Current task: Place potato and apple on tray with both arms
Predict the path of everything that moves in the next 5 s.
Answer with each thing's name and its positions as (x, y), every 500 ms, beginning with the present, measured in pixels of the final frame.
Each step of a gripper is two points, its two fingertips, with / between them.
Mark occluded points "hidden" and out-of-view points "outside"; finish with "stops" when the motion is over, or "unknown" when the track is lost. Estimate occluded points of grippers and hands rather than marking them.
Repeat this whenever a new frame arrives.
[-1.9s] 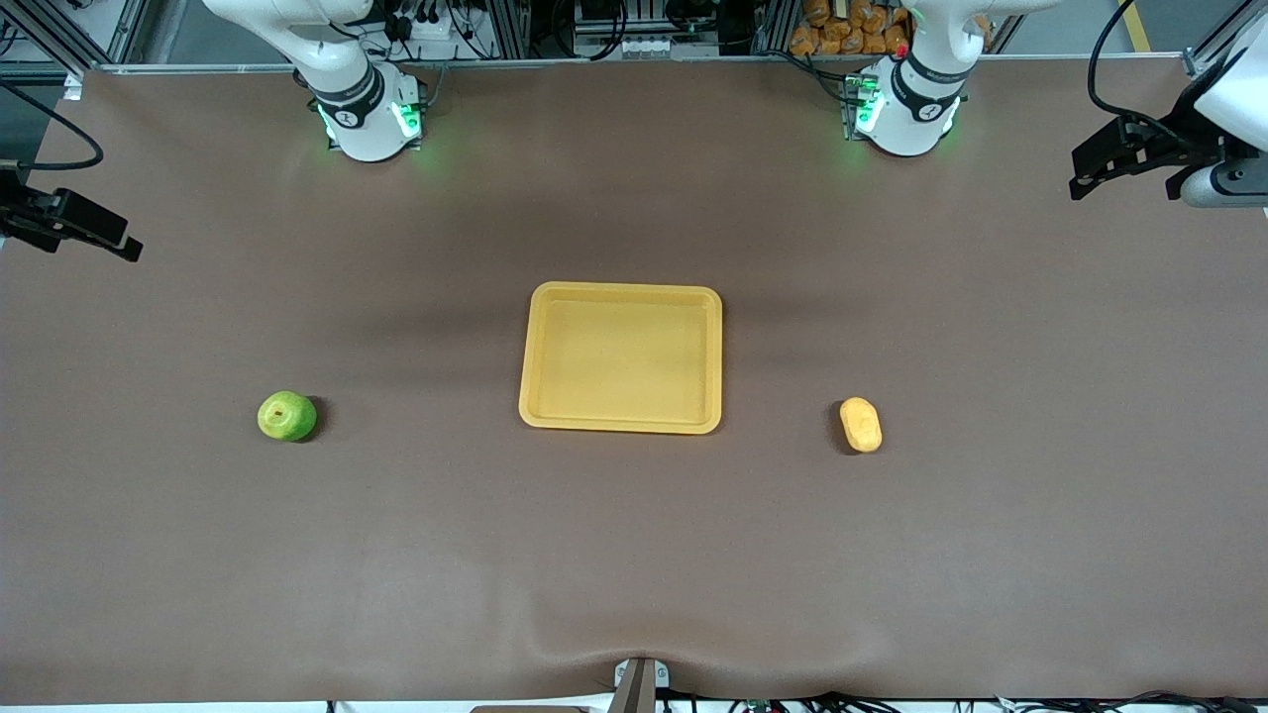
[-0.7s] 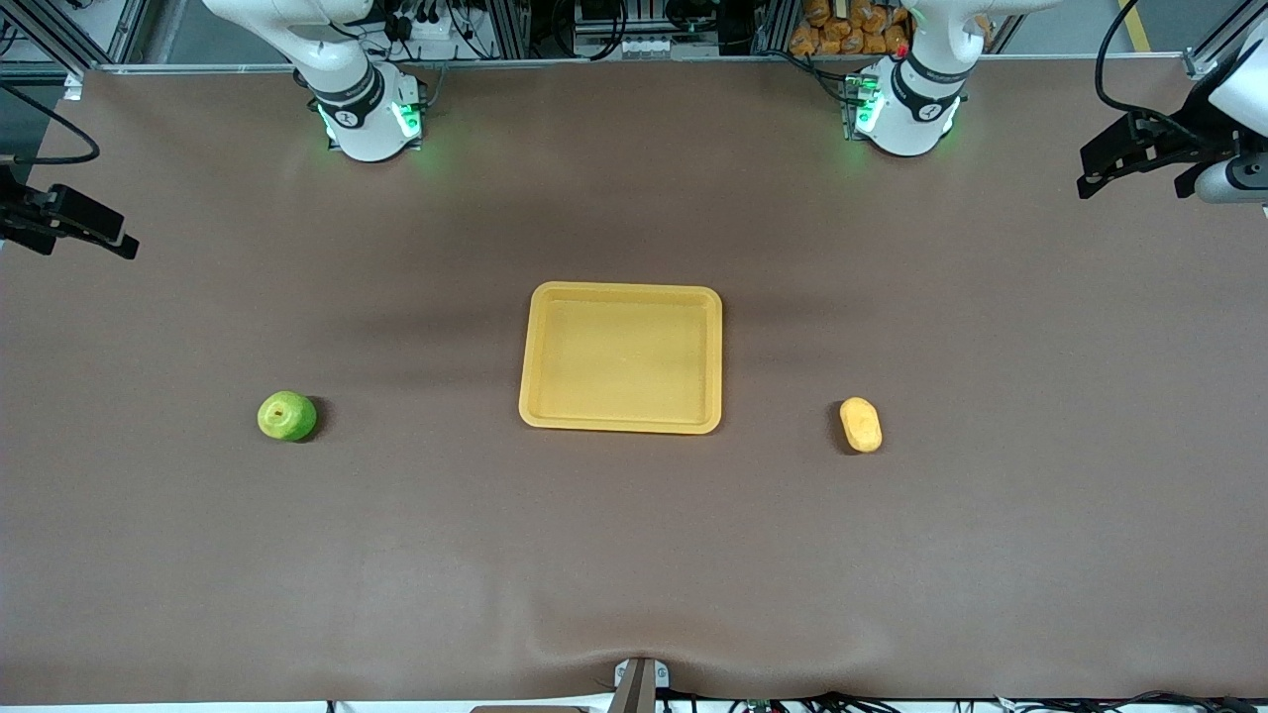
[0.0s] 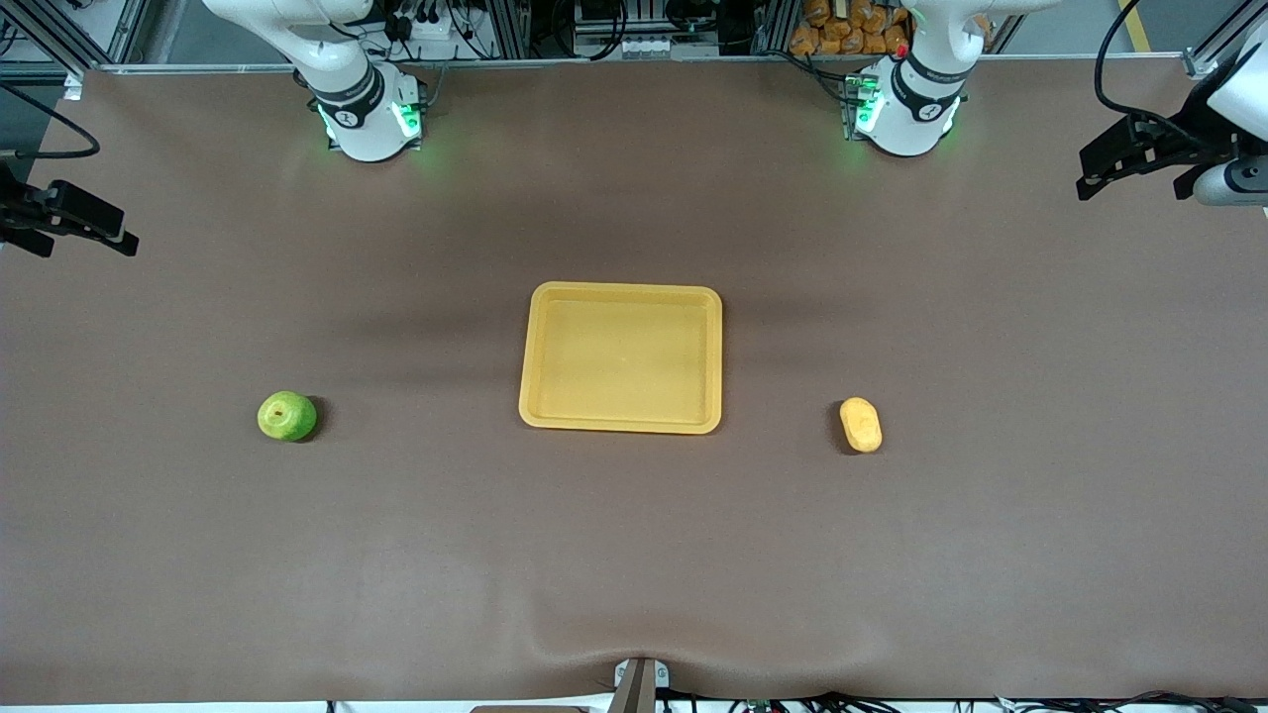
green apple: (287, 416) (287, 416) (287, 416) (287, 416) (287, 416) (287, 416) (287, 416) (287, 416) (287, 416) (289, 418) (339, 389)
robot's left gripper: (1090, 200)/(1183, 196) (1087, 205)/(1179, 201) (1080, 216)/(1170, 212) (1060, 235)/(1148, 233) (1032, 266)/(1113, 266) (1002, 297)/(1078, 299) (972, 325)/(1042, 328) (940, 341)/(1006, 344) (921, 362)/(982, 364) (891, 391)/(950, 387) (863, 411)/(917, 403)
robot's right gripper: (55, 249)/(133, 248) (68, 262)/(143, 261) (97, 286)/(169, 286) (133, 325)/(200, 326) (178, 404)/(238, 406) (216, 418)/(270, 421) (246, 410)/(296, 414) (254, 410)/(302, 415) (259, 418)/(301, 423) (261, 422)/(305, 426) (306, 392)/(354, 394)

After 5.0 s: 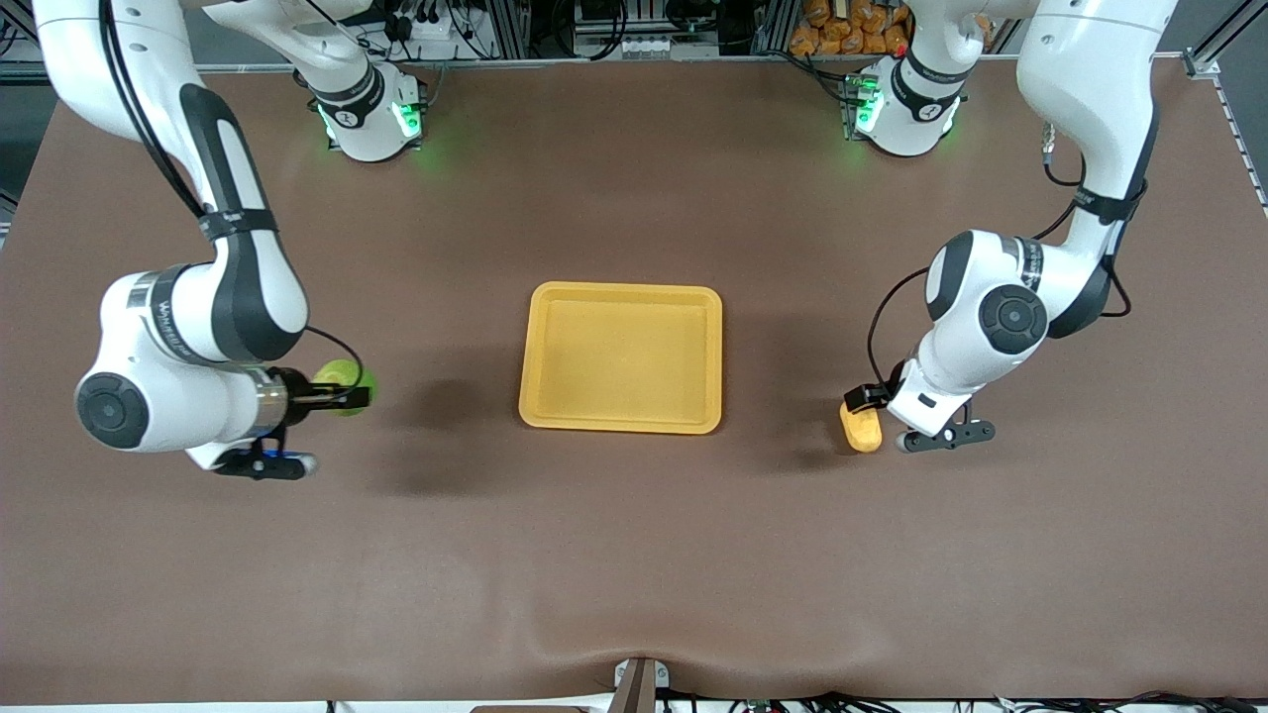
green apple: (345, 386) (450, 374) (523, 366) (555, 359) stops
yellow potato: (860, 424) (860, 424) (860, 424) (858, 426) (857, 429) (852, 434) (817, 429) (756, 406) hidden hidden hidden
robot's left gripper: (861, 413)/(915, 404) (842, 424)/(892, 410) (837, 427)/(886, 411) (841, 439)/(889, 425) (849, 440)/(879, 431) (852, 451)/(881, 443) (809, 445)/(839, 438) (748, 417)/(780, 414) (700, 389)/(732, 389) (675, 382)/(706, 382) (674, 374)/(704, 373)
robot's right gripper: (318, 390)/(365, 393) (424, 382)/(470, 376) (499, 370)/(546, 364) (537, 354)/(582, 354) (536, 354)/(581, 355) (529, 358)/(582, 360) (423, 390)/(483, 392) (254, 387)/(315, 385) (134, 344)/(201, 339) (122, 280)/(193, 281) (90, 254)/(162, 258)

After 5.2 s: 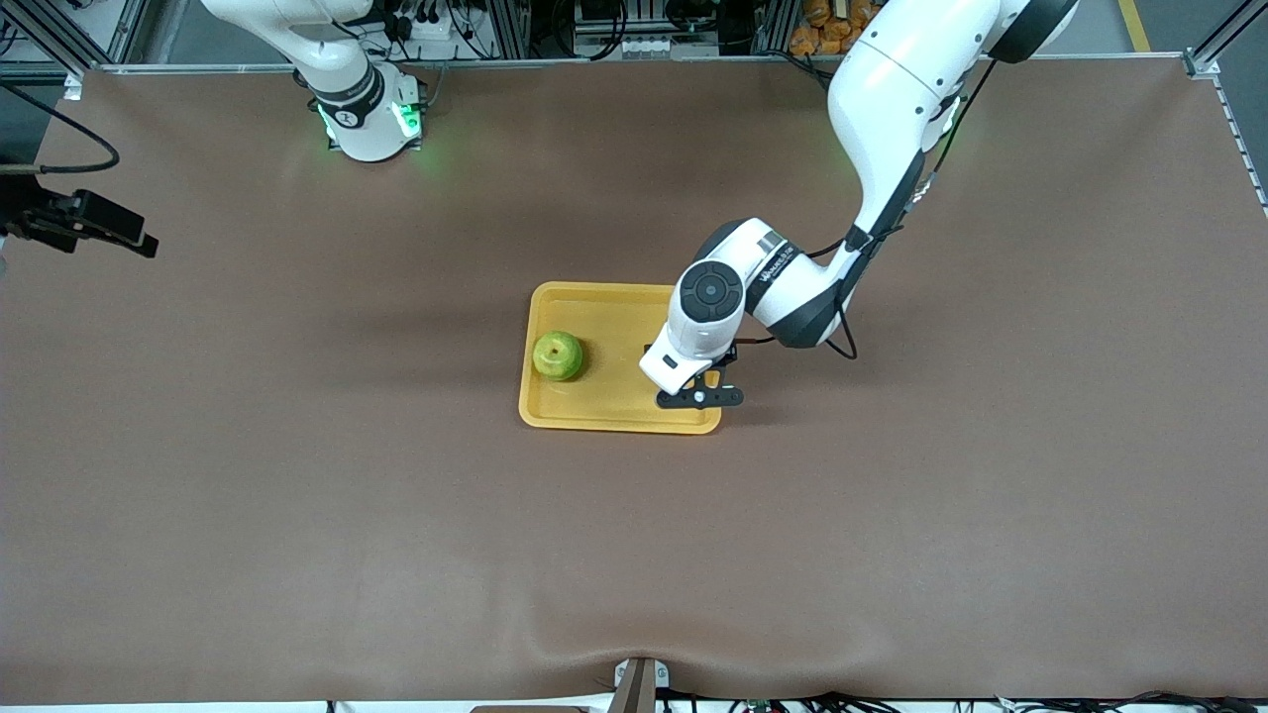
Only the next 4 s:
robot's left gripper: (672, 371)/(702, 369) (681, 370)/(710, 368) (678, 370)/(717, 367) (670, 376)/(722, 371) (736, 378)/(799, 367) (876, 357)/(949, 340) (998, 300)/(1079, 277) (1057, 259)/(1142, 239) (1102, 234)/(1190, 221)
robot's right gripper: (77, 244)/(151, 248) (60, 232)/(138, 237) (54, 231)/(132, 237) stops

